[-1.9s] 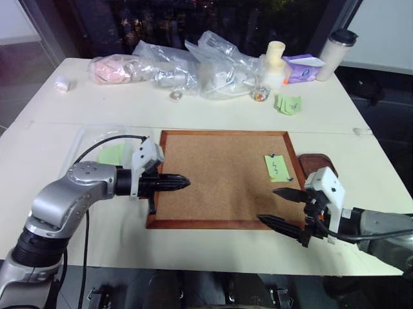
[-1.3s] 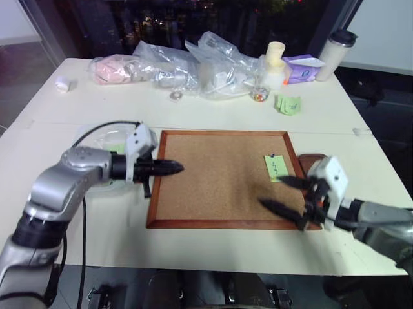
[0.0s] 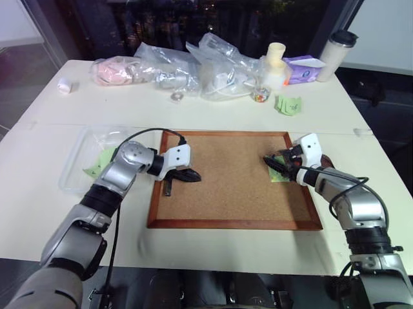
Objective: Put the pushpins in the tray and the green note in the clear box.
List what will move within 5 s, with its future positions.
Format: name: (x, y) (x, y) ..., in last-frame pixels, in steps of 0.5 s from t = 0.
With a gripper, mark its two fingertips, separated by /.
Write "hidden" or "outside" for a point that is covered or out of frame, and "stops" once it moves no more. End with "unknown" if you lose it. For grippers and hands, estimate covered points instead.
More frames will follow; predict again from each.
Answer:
dark pushpin: (273, 155) (271, 154) (280, 146) (307, 156) hidden hidden hidden (312, 173) (312, 173) (312, 173) hidden
blue pushpin: hidden hidden (290, 179) (290, 179) (290, 179) (290, 179) (290, 179) (290, 179) hidden (289, 178) (298, 166)
right gripper: (263, 158)/(278, 151) (269, 154)/(272, 153) (279, 146)/(281, 144) (306, 156)/(308, 154) (310, 161)/(329, 161) (306, 162)/(334, 162) (297, 165)/(324, 162) (289, 168)/(314, 162) (282, 175)/(301, 170) (284, 178)/(292, 175) (296, 166)/(299, 164)

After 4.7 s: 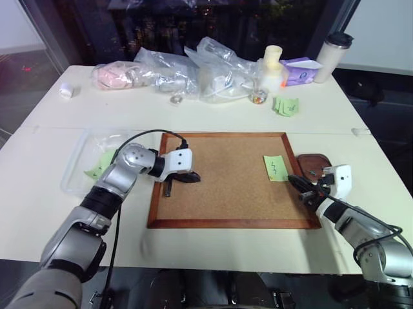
green note: (277, 168) (270, 167) (270, 167) (270, 167) (271, 166) (273, 160) (275, 155) (276, 151) (275, 143) (275, 136) (272, 134)
blue pushpin: (289, 178) (303, 159) (313, 160) (312, 157) (312, 157) hidden hidden hidden hidden hidden hidden
yellow pushpin: (272, 178) (272, 178) (272, 178) (272, 178) hidden hidden hidden (274, 161) (273, 154) (272, 147) (270, 146)
left gripper: (200, 181)/(199, 178) (199, 181)/(199, 178) (199, 181)/(199, 178) (199, 181)/(198, 178) (199, 181)/(199, 178) (199, 179)/(198, 176) (199, 177)/(198, 175) (203, 161)/(200, 158) (229, 105)/(217, 100) (273, 125)/(257, 136) (280, 117)/(267, 129)
right gripper: (288, 177)/(290, 175) (302, 159)/(305, 157) (311, 160)/(318, 159) (297, 162)/(322, 160) (265, 175)/(286, 168) (268, 171)/(282, 165) (271, 166)/(278, 163) (273, 162)/(275, 160) (271, 155)/(274, 153) (270, 148)/(272, 146) (268, 146)/(271, 144)

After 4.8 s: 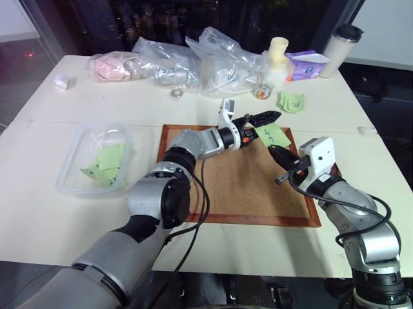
green note: (272, 135) (271, 132) (256, 136) (246, 127) (238, 119) (234, 114) (228, 113) (222, 114) (217, 117) (195, 126) (147, 143)
yellow pushpin: (270, 147) (271, 144) (281, 135) (318, 154) (325, 163) (321, 165) hidden hidden (321, 165) (321, 165) hidden
left gripper: (281, 114)/(262, 131) (278, 122)/(276, 125) (262, 127)/(261, 129) (258, 120)/(257, 120) (251, 114)/(249, 112) (246, 107)/(245, 105) (239, 106)/(238, 104) (233, 107)/(232, 106) (227, 111)/(226, 109) (204, 118)/(199, 117) (150, 133)/(137, 134)
right gripper: (268, 147)/(270, 145) (269, 145)/(272, 143) (279, 136)/(282, 134) (316, 154)/(319, 152) (319, 159)/(334, 157) (311, 159)/(336, 157) (317, 163)/(343, 161) (316, 161)/(344, 160) (312, 163)/(340, 161) (296, 165)/(321, 159) (260, 168)/(278, 153)

